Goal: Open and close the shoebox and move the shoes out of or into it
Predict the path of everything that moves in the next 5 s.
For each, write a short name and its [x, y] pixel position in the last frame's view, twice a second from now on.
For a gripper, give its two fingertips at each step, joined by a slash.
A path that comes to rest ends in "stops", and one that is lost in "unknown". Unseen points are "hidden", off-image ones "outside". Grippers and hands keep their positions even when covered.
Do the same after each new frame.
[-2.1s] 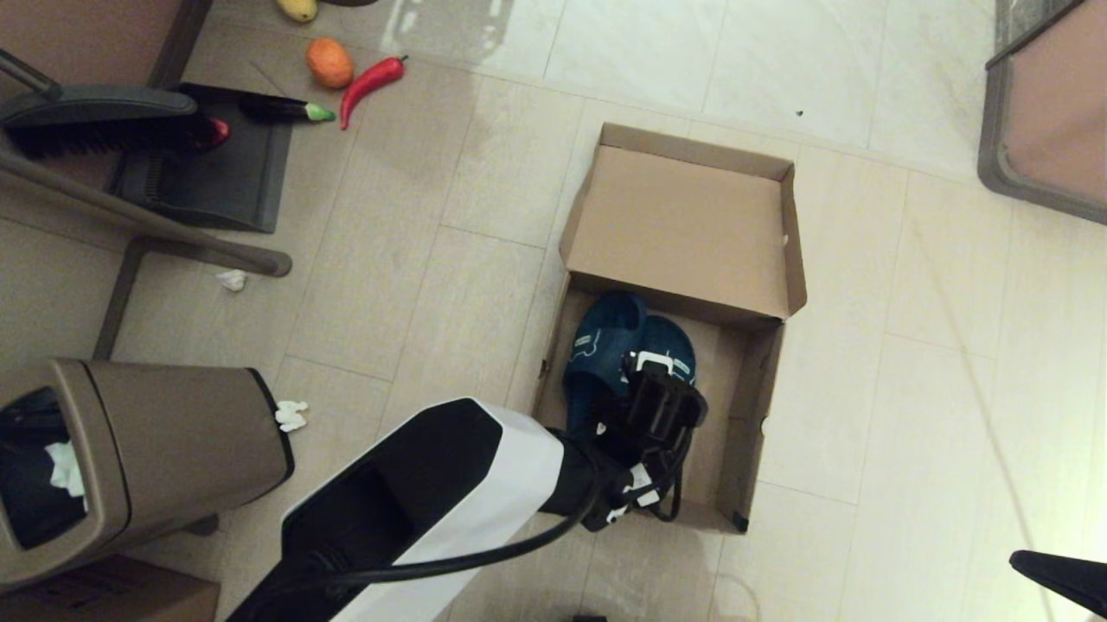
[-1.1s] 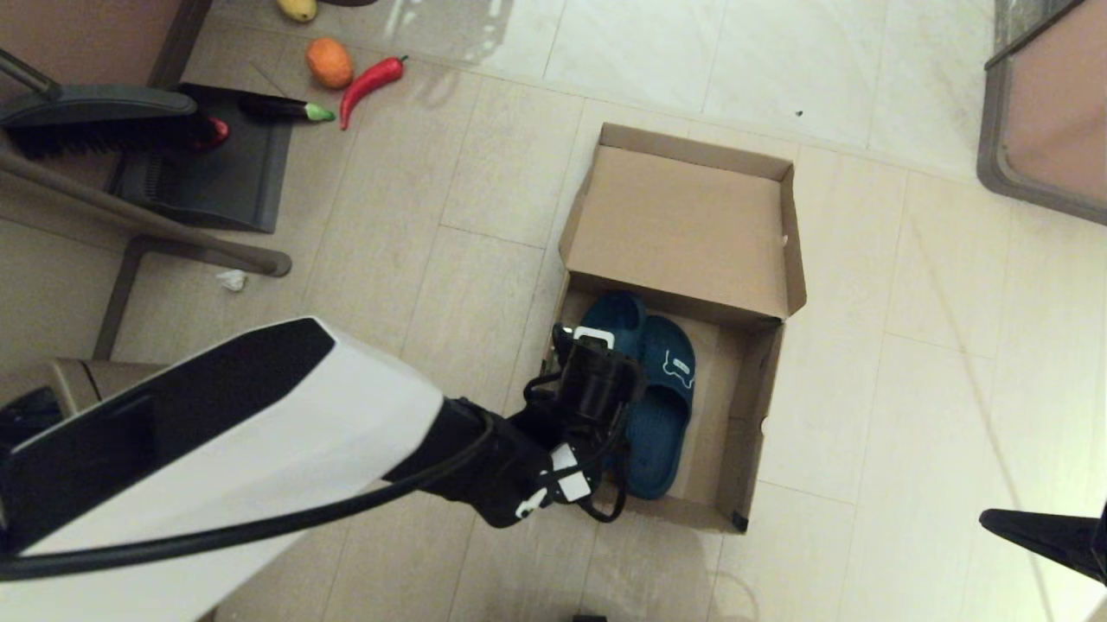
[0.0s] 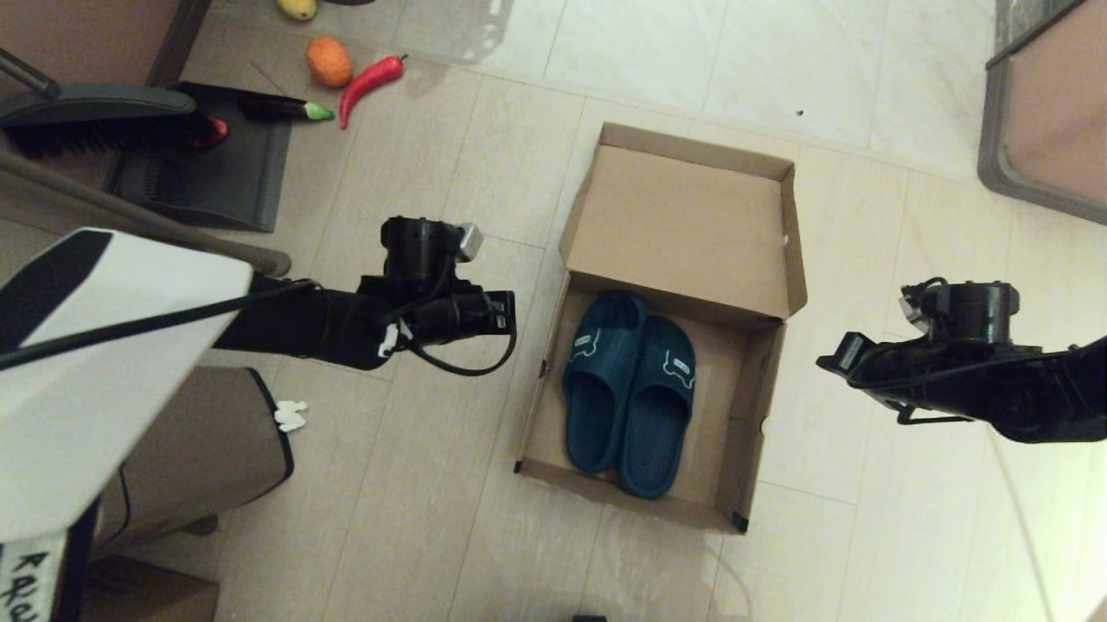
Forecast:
brown cardboard shoebox: [666, 328] [647, 328] [623, 328] [624, 331] [628, 333] [628, 333] [628, 333] [628, 345] [627, 356] stops
blue slipper: [602, 382] [586, 380] [562, 380] [563, 385] [566, 389] [566, 389] [566, 389] [569, 404] [571, 420] [562, 420] [562, 420]
blue slipper: [657, 406] [640, 406] [616, 408] [619, 411] [624, 413] [624, 413] [624, 413] [631, 423] [635, 434] stops
robot's left gripper: [507, 314]/[509, 314] [512, 322]/[514, 322] [486, 386]/[488, 386] [487, 434]/[489, 434] [471, 403]/[473, 404] [451, 342]/[453, 342] [498, 370]/[500, 370] [509, 409]/[511, 410] [517, 448]/[519, 448] [472, 445]/[474, 445] [444, 333]/[446, 333]
robot's right gripper: [821, 357]/[823, 358] [761, 362]/[762, 363] [720, 389]/[722, 390] [733, 397]/[735, 398] [767, 376]/[768, 377] [753, 359]/[755, 360] [743, 330]/[745, 331] [738, 330]/[739, 331] [738, 375]/[740, 376] [735, 403]/[737, 404] [768, 330]/[769, 331]

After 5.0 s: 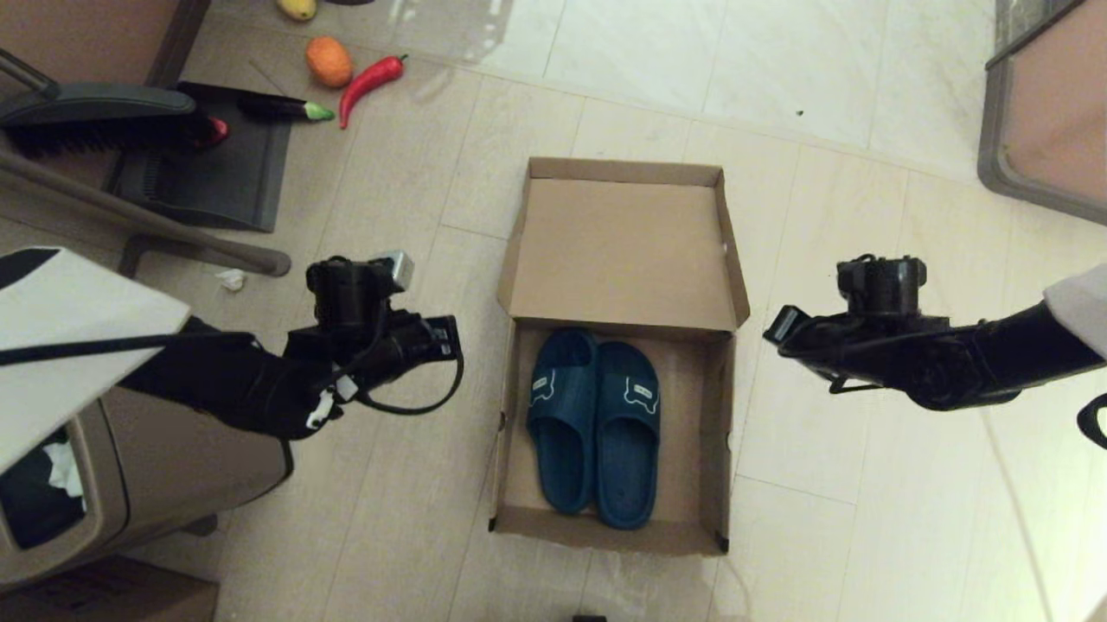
robot's left gripper: [444, 333]/[446, 333] [442, 285]/[444, 284] [441, 274]/[442, 272] [427, 280]/[428, 278] [446, 296]/[447, 294] [473, 288]/[475, 287] [496, 294]/[496, 293] [502, 297]/[503, 296] [519, 309]/[520, 308] [527, 315]/[528, 314] [520, 337]/[521, 336]
robot's right gripper: [768, 330]/[769, 331] [795, 323]/[797, 325] [790, 318]/[792, 319] [795, 304]/[797, 306] [823, 289]/[824, 291] [795, 286]/[796, 287] [768, 281]/[768, 283] [732, 296]/[733, 298] [714, 307]/[715, 308] [715, 332]/[716, 333] [724, 325]/[725, 326]

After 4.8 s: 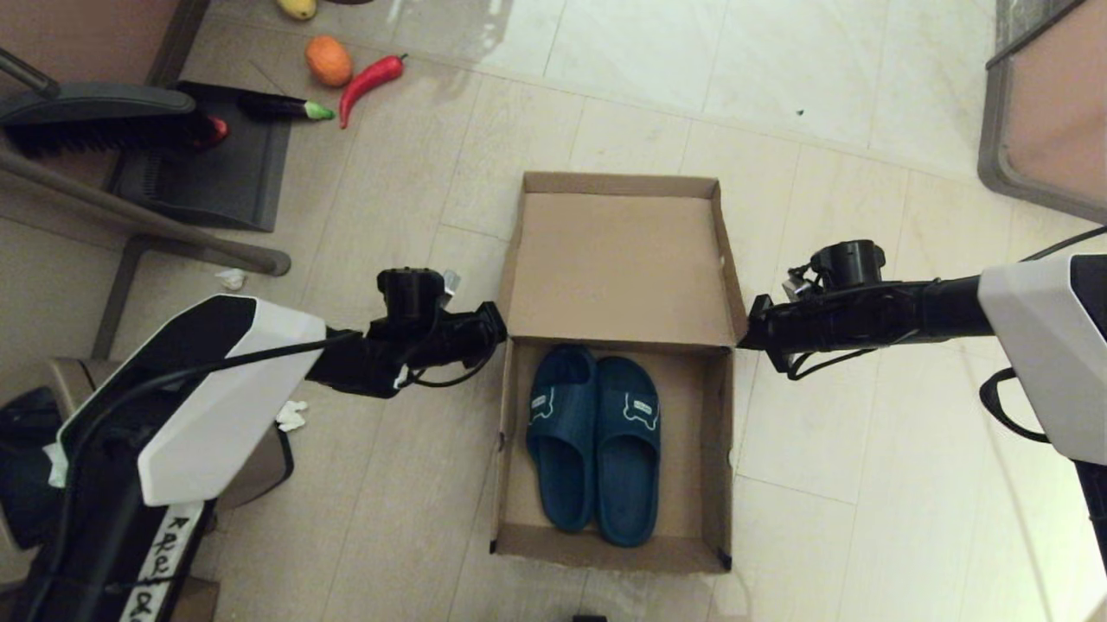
brown cardboard shoebox: [617, 373] [629, 374] [640, 376] [651, 375] [653, 357] [654, 346] [662, 338] [676, 340] [686, 344] [694, 345] [701, 349]
blue slipper: [562, 437] [574, 442] [586, 447] [597, 451] [605, 454] [608, 454] [611, 456] stops
blue slipper: [628, 451] [639, 453] [650, 456] [661, 458] [669, 458] [672, 458] [675, 460] stops
robot's left gripper: [522, 335]/[523, 334] [522, 341]/[523, 340] [533, 348]/[534, 347] [547, 356]/[548, 355] [548, 363]/[549, 362] [548, 365]/[549, 364] [551, 365]/[552, 365] [556, 366]/[557, 365] [559, 366]/[561, 365] [551, 346]/[552, 345] [526, 301]/[527, 300]
robot's right gripper: [720, 332]/[721, 334] [727, 304]/[727, 306] [730, 289]/[730, 290] [737, 283]/[736, 285] [744, 269]/[743, 271] [755, 265]/[754, 266] [757, 261]/[757, 263] [757, 257]/[756, 259] [761, 241]/[760, 243] [775, 217]/[774, 219] [798, 209]/[797, 211]

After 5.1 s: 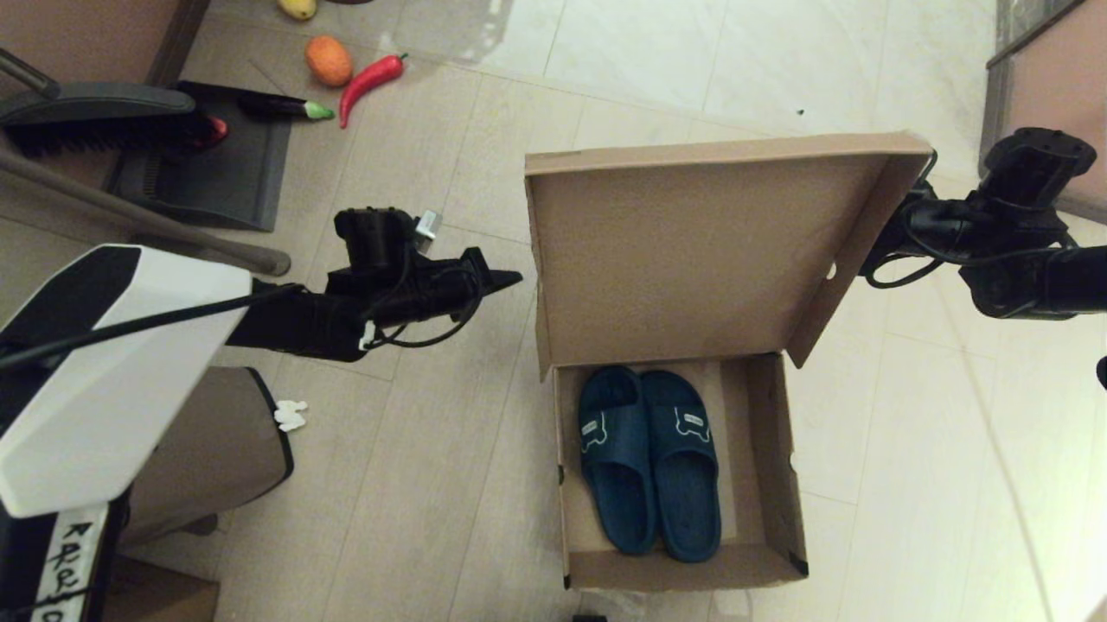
brown cardboard shoebox: [702, 351] [707, 384] [716, 437] [717, 467] [678, 475] stops
robot's left gripper: [518, 285]/[519, 284] [516, 240]/[517, 239] [554, 242]/[555, 241] [619, 246]/[620, 245] [626, 249]/[627, 248] [619, 250]/[620, 249] [608, 265]/[610, 264] [558, 330]/[560, 329] [529, 325]/[530, 325] [525, 330]/[526, 330] [511, 342]/[512, 341]
robot's right gripper: [803, 210]/[802, 213] [823, 237]/[822, 240] [864, 297]/[863, 300] [903, 331]/[901, 333] [909, 328]/[907, 331] [904, 338]/[902, 340] [891, 377]/[889, 378] [881, 415]/[879, 415] [881, 414]/[880, 414] [881, 411]/[880, 411] [881, 404]/[881, 404]

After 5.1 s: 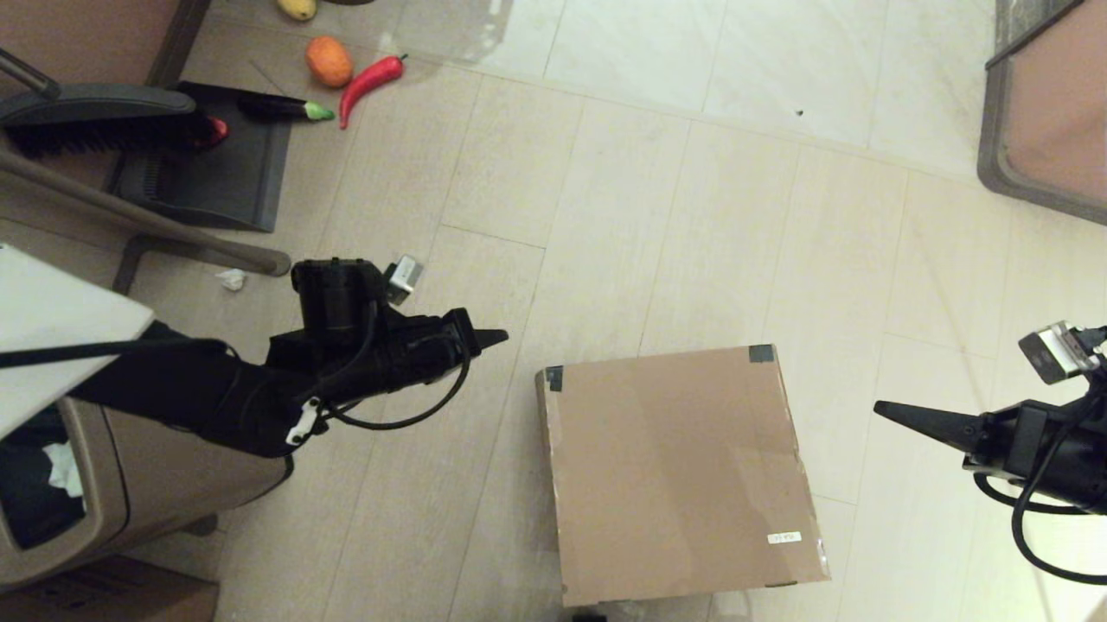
robot's left gripper: [499, 343]/[500, 342] [481, 342]/[483, 341] [470, 352]/[471, 351] [449, 371]/[451, 370] [382, 413]/[383, 412] [240, 511]/[243, 511] outside outside outside stops
robot's right gripper: [881, 403]/[881, 403] [881, 407]/[881, 407] [885, 412]/[884, 412] [887, 403]/[887, 404] [927, 461]/[929, 461] [1032, 593]/[1035, 592] outside outside outside outside outside

